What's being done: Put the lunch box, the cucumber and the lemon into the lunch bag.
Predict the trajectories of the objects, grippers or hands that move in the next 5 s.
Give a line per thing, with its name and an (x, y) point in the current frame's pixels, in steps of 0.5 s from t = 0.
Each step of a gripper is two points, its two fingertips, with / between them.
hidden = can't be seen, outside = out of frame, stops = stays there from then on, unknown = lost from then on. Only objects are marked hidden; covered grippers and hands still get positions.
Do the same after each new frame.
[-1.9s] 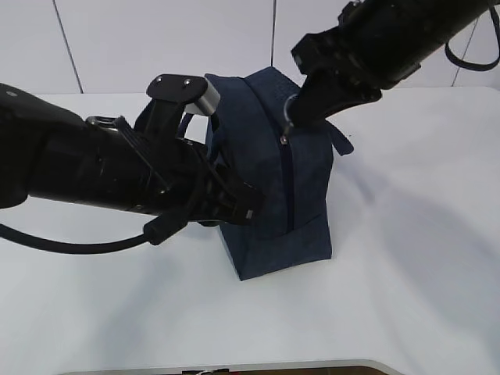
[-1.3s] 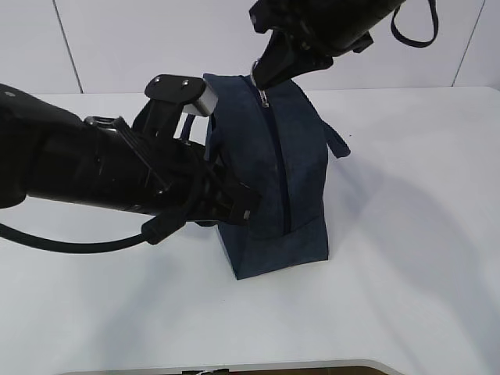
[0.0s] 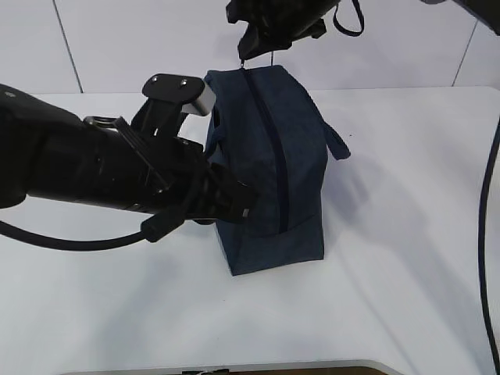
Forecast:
navy blue lunch bag: (267, 166) (269, 168) (262, 160) (240, 150) (226, 144) (221, 138) (221, 139) (226, 148) (231, 158) stops
robot's left gripper: (266, 206)/(266, 206) (264, 207)/(264, 207) (243, 186)/(243, 186) (197, 153)/(197, 153) (149, 128)/(149, 128) (144, 122)/(145, 122) (135, 120)/(135, 120) (141, 124)/(141, 125) (139, 125)/(170, 138) (142, 82)/(176, 99) (204, 119)/(223, 154)
robot's right gripper: (247, 56)/(248, 56) (258, 62)/(259, 62) (279, 54)/(279, 54) (280, 48)/(280, 48) (281, 48)/(281, 48) (290, 71)/(290, 71) (319, 44)/(320, 44) (323, 91)/(323, 91) (324, 91)/(325, 91) (324, 91)/(325, 91) (316, 89)/(316, 89)

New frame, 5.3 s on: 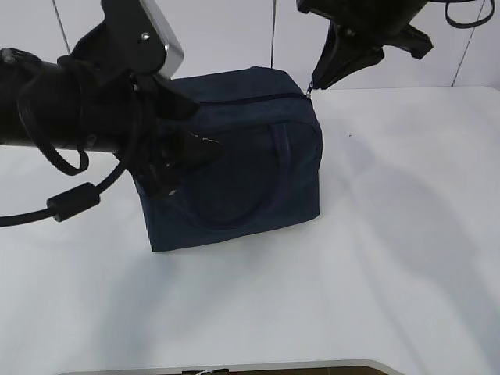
navy blue lunch bag: (229, 157) (260, 153) (273, 152) (273, 152) (272, 152) (271, 152) (269, 151) (267, 151) (263, 150) (257, 149) (252, 147)
robot's left gripper: (208, 114)/(226, 151) (206, 117)/(224, 152) (234, 102)/(250, 144) (274, 105)/(288, 146) (271, 115)/(280, 140) (272, 127)/(272, 128) (271, 128)/(271, 128) (264, 116)/(264, 117) (246, 130)/(246, 130) (239, 122)/(239, 122) (236, 121)/(236, 121)
robot's right gripper: (321, 81)/(321, 81) (353, 67)/(354, 67) (353, 67)/(353, 67) (353, 66)/(353, 67) (345, 64)/(346, 64) (346, 64)/(346, 64) (359, 68)/(359, 68) (362, 69)/(362, 69) (359, 69)/(360, 70) (344, 65)/(345, 65) (339, 62)/(339, 63)

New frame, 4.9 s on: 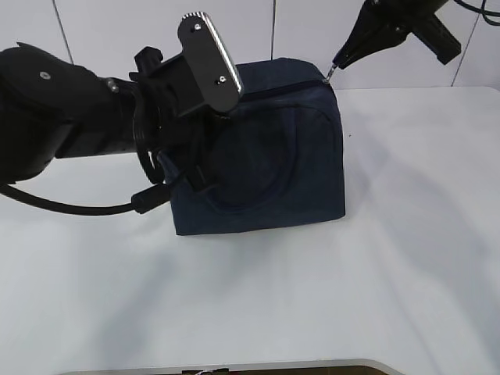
navy blue lunch bag: (252, 148) (248, 146) (244, 144) (238, 142) (223, 142) (206, 141) (196, 142) (188, 143) (182, 143) (180, 142) (175, 141)
robot's left gripper: (236, 121)/(236, 121) (231, 116)/(231, 116) (223, 110)/(223, 110) (210, 104)/(210, 104) (196, 101)/(197, 101) (184, 101)/(184, 101) (172, 99)/(172, 99) (165, 99)/(165, 99) (159, 98)/(159, 98) stops
robot's right gripper: (339, 62)/(340, 63) (339, 62)/(339, 62) (345, 67)/(345, 68) (348, 76)/(349, 77) (340, 106)/(341, 106) (324, 131)/(325, 132) (311, 137)/(312, 138) (288, 149)/(288, 149) (288, 164)/(288, 164) (286, 160)/(287, 161) (267, 102)/(286, 120)

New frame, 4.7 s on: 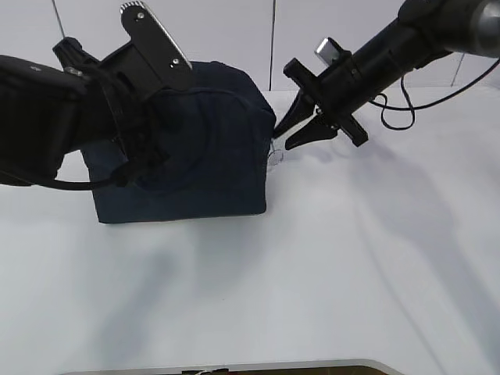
robot's left gripper: (157, 97)/(157, 97) (156, 96)/(156, 96) (138, 72)/(159, 96) (104, 38)/(139, 62) outside outside outside outside stops
robot's right gripper: (274, 134)/(287, 145) (266, 93)/(285, 111) (280, 82)/(302, 98) (284, 53)/(307, 71) (288, 15)/(313, 33) outside/(358, 4) (402, 22)/(432, 20) outside outside outside outside

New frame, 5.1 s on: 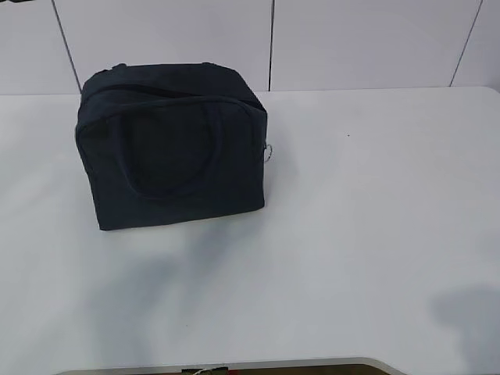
robot's left gripper: outside outside outside outside outside (44, 80)/(60, 107) outside outside stops

